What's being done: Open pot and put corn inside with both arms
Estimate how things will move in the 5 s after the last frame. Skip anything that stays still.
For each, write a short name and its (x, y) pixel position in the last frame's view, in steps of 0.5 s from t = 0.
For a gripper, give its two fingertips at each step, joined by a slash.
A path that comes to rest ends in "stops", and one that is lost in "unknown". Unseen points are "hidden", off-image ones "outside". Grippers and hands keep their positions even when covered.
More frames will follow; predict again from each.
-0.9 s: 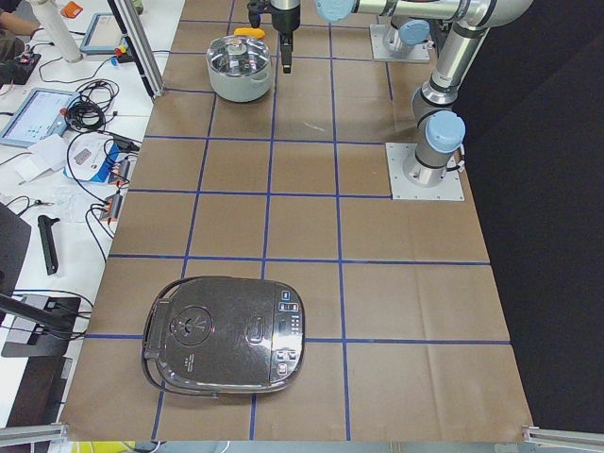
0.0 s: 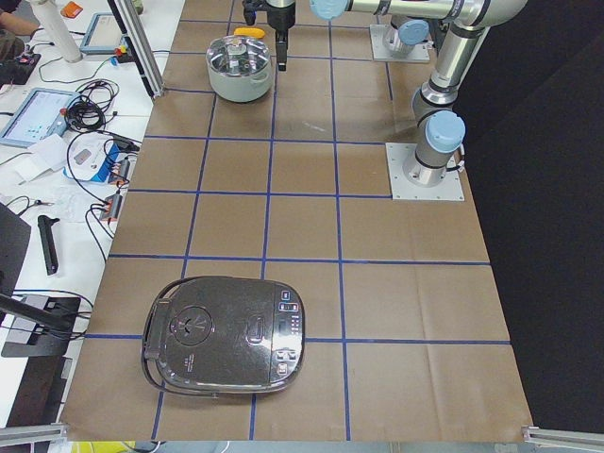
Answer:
glass pot lid: (238, 55) (238, 55) (238, 55) (238, 55) (238, 55) (234, 57) (230, 59) (226, 68) (226, 114) (227, 155) (227, 162)
yellow corn cob: (249, 33) (249, 33) (249, 33) (249, 33) (249, 33) (249, 28) (249, 22) (249, 16) hidden hidden hidden
left gripper: (282, 71)/(282, 65) (257, 53)/(257, 47) (244, 47)/(244, 41) (239, 50)/(240, 44) (234, 54)/(235, 47) (230, 54)/(231, 48) (226, 53)/(227, 48) (222, 60)/(223, 54) (221, 108)/(223, 102) (221, 150)/(223, 143) (219, 155)/(221, 147)
right gripper: outside outside outside outside (247, 35)/(247, 29) (247, 31)/(247, 25) (246, 25)/(246, 19) (245, 23)/(245, 16) (243, 45)/(243, 39) (242, 62)/(242, 57) (243, 50)/(243, 44)

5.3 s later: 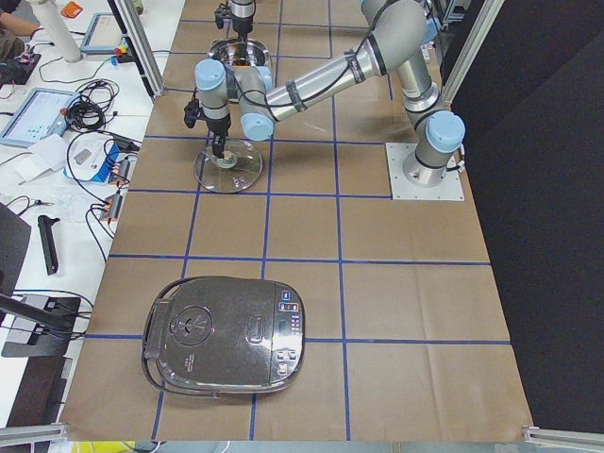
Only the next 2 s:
left gripper: (218, 159)/(220, 149) (236, 120)/(237, 112) (253, 82)/(254, 74) (264, 62)/(265, 55) (265, 66)/(266, 59)

